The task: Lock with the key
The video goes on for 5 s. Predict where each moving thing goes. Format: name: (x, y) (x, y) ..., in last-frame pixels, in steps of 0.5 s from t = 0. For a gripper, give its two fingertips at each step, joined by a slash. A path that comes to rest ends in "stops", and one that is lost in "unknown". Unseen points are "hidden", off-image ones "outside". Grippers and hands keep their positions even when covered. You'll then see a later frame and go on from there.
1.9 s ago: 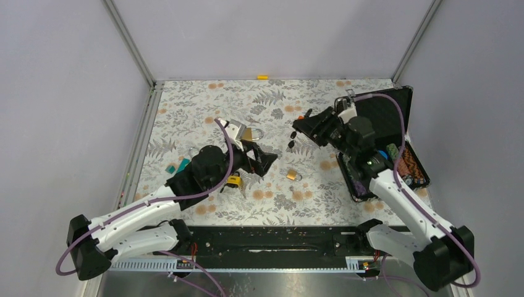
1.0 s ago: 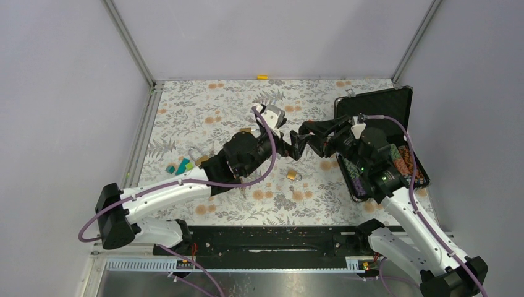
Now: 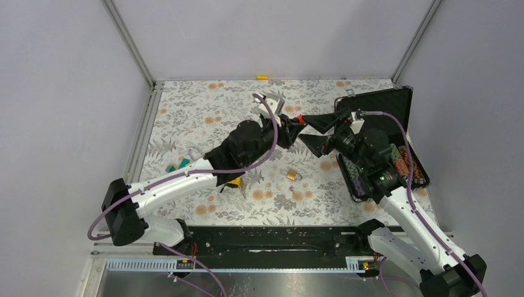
orange padlock: (300, 121) (277, 120) (280, 126) (281, 127) (280, 128) (282, 133) (283, 137) (283, 139) (286, 139) (290, 136) (290, 130)
black-headed keys: hidden (263, 139) (261, 142) (262, 144) hidden hidden hidden hidden (264, 153) (265, 150) (266, 142)
robot's left gripper: (297, 121)/(302, 124) (269, 119)/(273, 120) (274, 125)/(278, 125) (278, 127)/(281, 127) (276, 125)/(285, 127) (259, 121)/(273, 133) (278, 131)/(286, 146) (275, 131)/(281, 147) (280, 137)/(282, 142) (289, 134)/(291, 138) (290, 120)/(291, 124)
robot's right gripper: (303, 116)/(300, 134) (300, 130)/(307, 128) (297, 144)/(304, 129) (292, 135)/(295, 127) (293, 131)/(293, 131) (297, 132)/(297, 132) (297, 136)/(297, 136) (297, 137)/(297, 137) (297, 137)/(297, 137) (301, 134)/(301, 134) (294, 126)/(294, 126)

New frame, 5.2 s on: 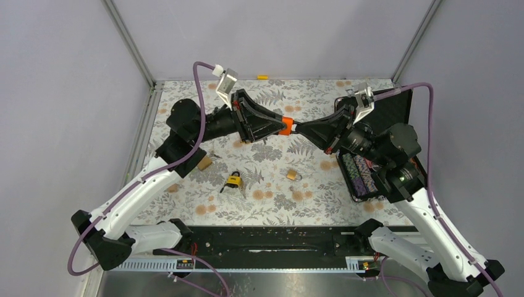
orange padlock: (289, 126) (290, 142) (288, 154) (285, 155) (284, 150) (298, 127) (297, 133) (290, 145) (291, 149) stops
black-headed keys: (265, 139) (268, 148) (267, 157) (263, 161) (259, 162) (247, 150) (264, 144) (288, 141) (294, 141) stops
robot's left gripper: (287, 120)/(288, 124) (258, 124)/(264, 144) (272, 141)/(272, 156) (272, 151)/(271, 154) (267, 151)/(267, 152) (250, 139)/(250, 140) (265, 138)/(266, 138) (298, 127)/(299, 128) (290, 131)/(296, 132) (262, 124)/(284, 128) (211, 137)/(238, 136)
robot's right gripper: (294, 126)/(294, 126) (302, 140)/(302, 140) (299, 153)/(299, 153) (296, 151)/(296, 151) (295, 145)/(295, 145) (310, 127)/(310, 127) (300, 132)/(300, 132) (296, 148)/(296, 148) (298, 149)/(303, 152) (314, 129)/(328, 137) (359, 122)/(382, 132)

